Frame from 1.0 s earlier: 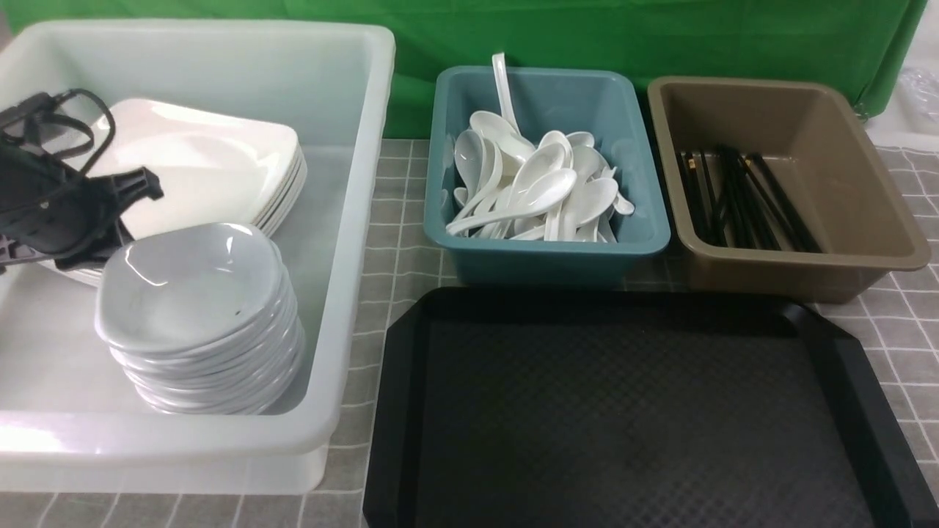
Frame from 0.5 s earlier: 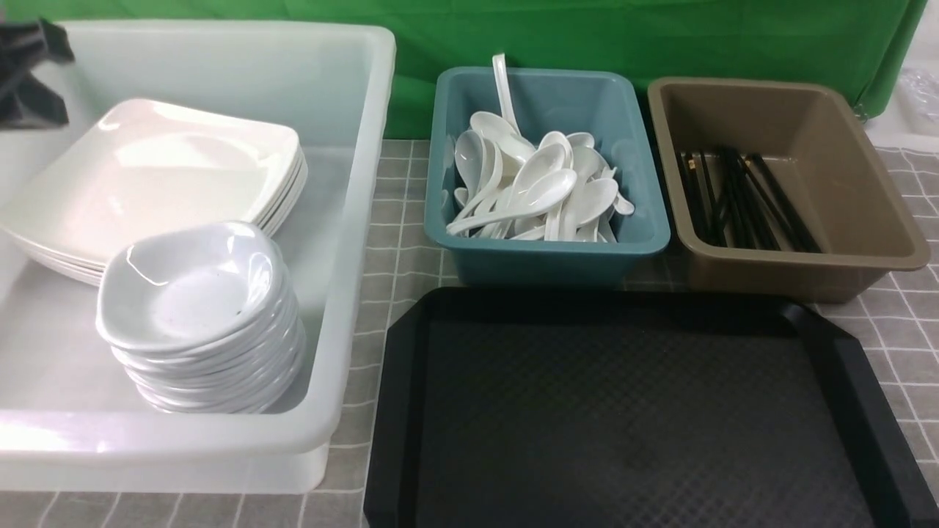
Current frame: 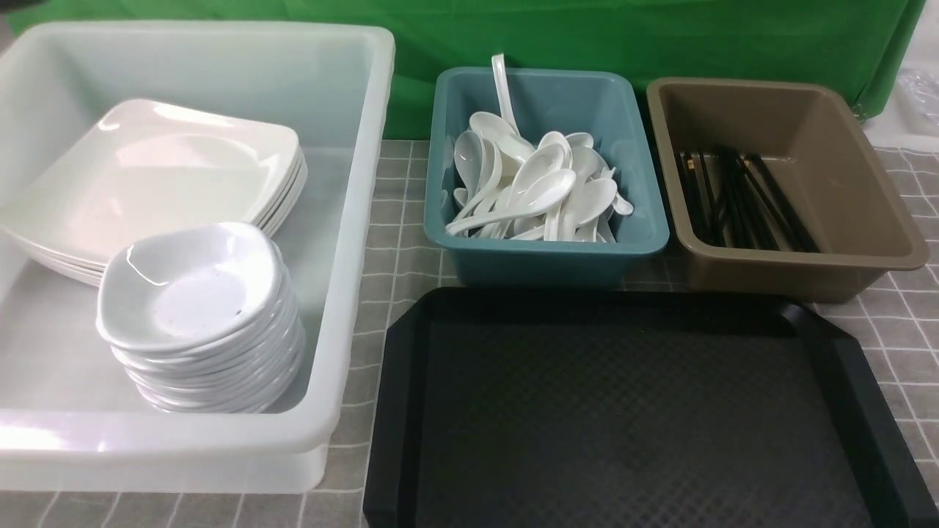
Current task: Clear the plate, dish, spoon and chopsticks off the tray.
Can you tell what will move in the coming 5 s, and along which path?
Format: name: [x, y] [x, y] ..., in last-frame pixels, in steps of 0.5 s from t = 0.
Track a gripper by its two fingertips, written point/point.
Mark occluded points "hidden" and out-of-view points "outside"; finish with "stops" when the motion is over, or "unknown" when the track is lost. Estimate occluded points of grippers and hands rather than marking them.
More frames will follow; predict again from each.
robot's left gripper: outside [53, 31]/[54, 32] outside outside outside outside [0, 464]/[1, 464] stops

